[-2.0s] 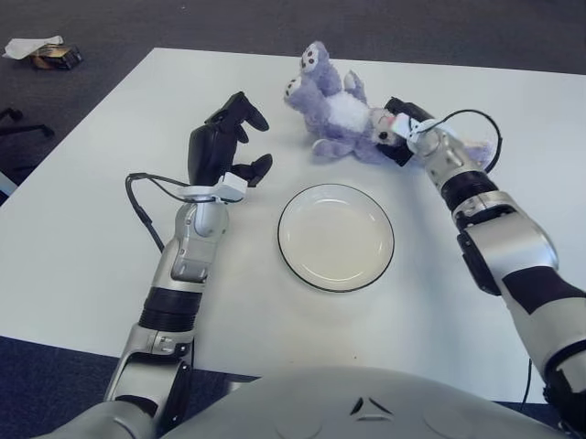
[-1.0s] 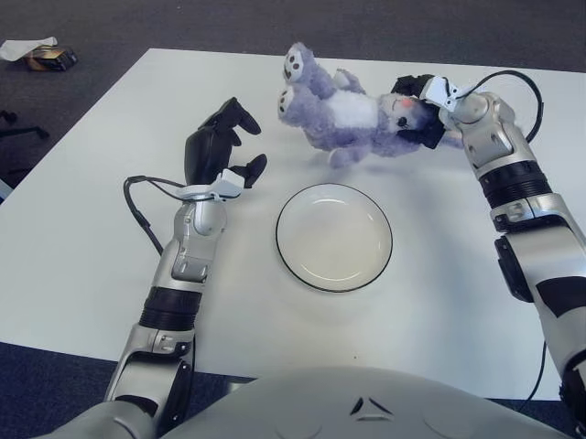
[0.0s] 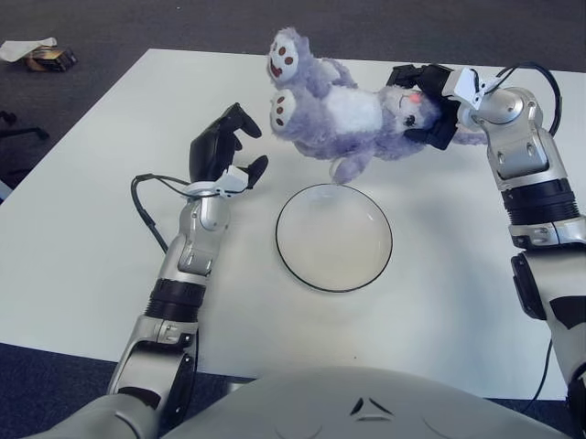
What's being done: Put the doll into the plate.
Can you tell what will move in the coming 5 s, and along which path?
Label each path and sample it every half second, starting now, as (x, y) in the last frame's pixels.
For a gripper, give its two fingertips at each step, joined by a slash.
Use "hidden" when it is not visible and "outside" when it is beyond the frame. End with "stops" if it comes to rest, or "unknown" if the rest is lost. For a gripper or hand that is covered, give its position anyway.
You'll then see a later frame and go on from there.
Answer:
purple plush bunny: (355, 114) (348, 144) (338, 167) (330, 186) (325, 198) (320, 209) (323, 215) (325, 221) stops
right gripper: (405, 134)/(388, 85) (400, 154)/(376, 106) (393, 172)/(365, 124) (387, 186)/(355, 139) (382, 196)/(349, 148) (378, 206)/(342, 157) (385, 197)/(346, 150) (393, 189)/(349, 143) (423, 146)/(379, 107) (455, 115)/(424, 79) (464, 138)/(467, 93)

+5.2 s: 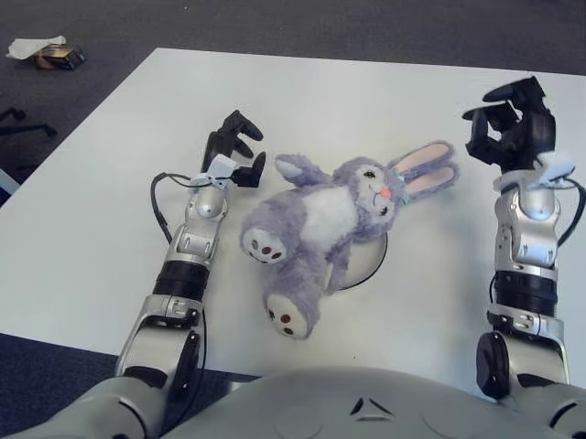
purple plush bunny: (328, 222) (327, 223) (326, 223) (324, 223) (320, 222) (316, 222) (317, 222) (318, 222) stops
left gripper: (264, 154)/(261, 138) (257, 150)/(255, 136) (251, 147)/(250, 133) (244, 146)/(243, 132) (238, 146)/(236, 134) (233, 146)/(231, 137) (234, 147)/(232, 138) (236, 150)/(236, 141) (239, 153)/(239, 144) (243, 157)/(244, 148) (246, 162)/(248, 153)
right gripper: (468, 147)/(483, 99) (464, 153)/(476, 121) (461, 158)/(469, 143) (455, 161)/(461, 156) (445, 162)/(449, 156) (439, 160)/(442, 154) (433, 160)/(435, 154) (429, 161)/(432, 154) (427, 164)/(429, 155) (428, 166)/(430, 156) (430, 167)/(433, 159)

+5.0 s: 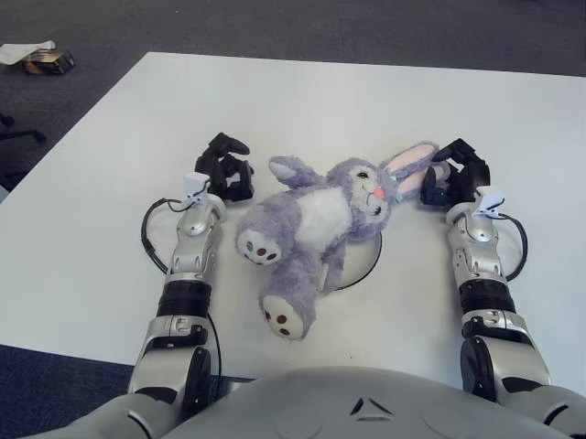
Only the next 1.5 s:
left gripper: (246, 162)/(248, 153) (246, 162)/(249, 153) (244, 160)/(245, 151) (240, 155)/(240, 144)

